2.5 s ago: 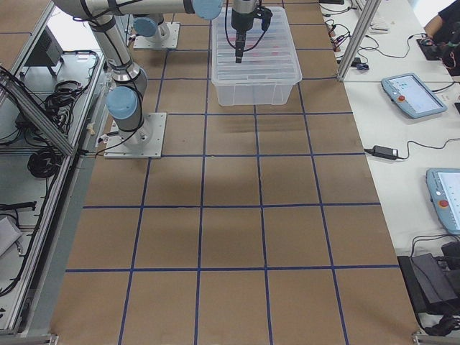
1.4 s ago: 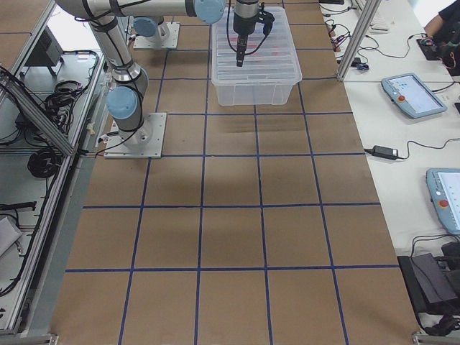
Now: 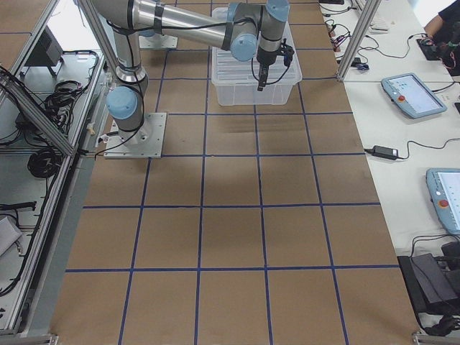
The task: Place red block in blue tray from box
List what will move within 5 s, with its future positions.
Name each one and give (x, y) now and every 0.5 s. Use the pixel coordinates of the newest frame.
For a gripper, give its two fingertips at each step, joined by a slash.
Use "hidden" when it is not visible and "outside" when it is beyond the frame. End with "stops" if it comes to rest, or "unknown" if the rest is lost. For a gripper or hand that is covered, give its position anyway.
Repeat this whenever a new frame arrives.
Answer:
clear plastic box lid: (254, 44) (254, 44) (254, 44) (255, 45) (255, 49) (255, 55) (255, 61) (255, 67) (256, 71) stops
robot's left gripper: outside outside outside outside outside outside outside outside (252, 1)/(254, 10) (256, 14)/(258, 23) (255, 23)/(257, 32)
robot's right gripper: (261, 76)/(260, 90) (262, 77)/(261, 91) (263, 80)/(262, 95) (263, 82)/(263, 96) (264, 88)/(265, 103) (266, 94)/(267, 110) (266, 102)/(269, 118) (266, 110)/(270, 126) (266, 115)/(271, 131) stops

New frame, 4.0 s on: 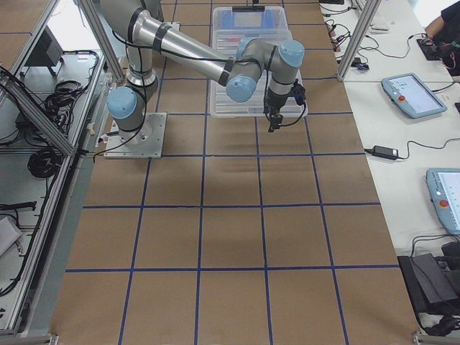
robot's left gripper: (252, 1)/(254, 10) (256, 14)/(258, 23) (255, 23)/(257, 32) (254, 33)/(257, 42) (253, 39)/(257, 48) (253, 43)/(255, 47) (258, 34)/(259, 38) (257, 14)/(258, 17) outside outside (252, 4)/(252, 7)
robot's right gripper: (266, 115)/(271, 131) (266, 119)/(271, 135) (267, 116)/(272, 133) (265, 101)/(271, 118) (259, 95)/(264, 112) stops

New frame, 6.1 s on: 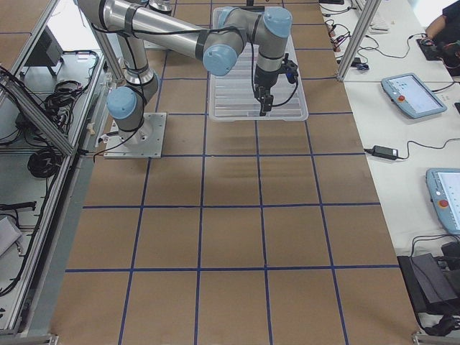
clear plastic box lid: (256, 75) (256, 75) (256, 75) (256, 75) (255, 73) (255, 69) (256, 61) (255, 53) (255, 47) stops
robot's left gripper: (247, 8)/(248, 15) outside outside outside outside outside outside stops
robot's right gripper: (258, 98)/(263, 115) (257, 105)/(262, 122) (261, 120)/(264, 138) (261, 127)/(264, 145) (258, 124)/(260, 142) (256, 119)/(258, 136) (257, 107)/(258, 124) (257, 97)/(257, 113) (257, 89)/(256, 104) (257, 84)/(256, 99) (260, 73)/(258, 89)

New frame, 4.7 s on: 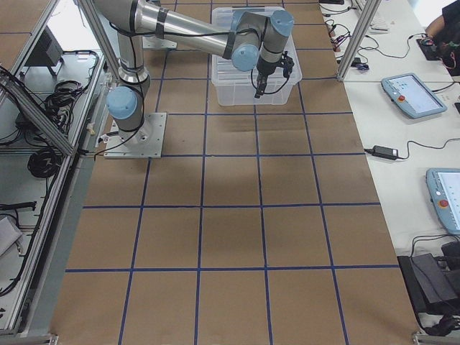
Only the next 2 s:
robot's right gripper: (259, 82)/(257, 97) (258, 66)/(256, 81) (243, 49)/(240, 65) (239, 46)/(236, 61) (240, 47)/(237, 62)

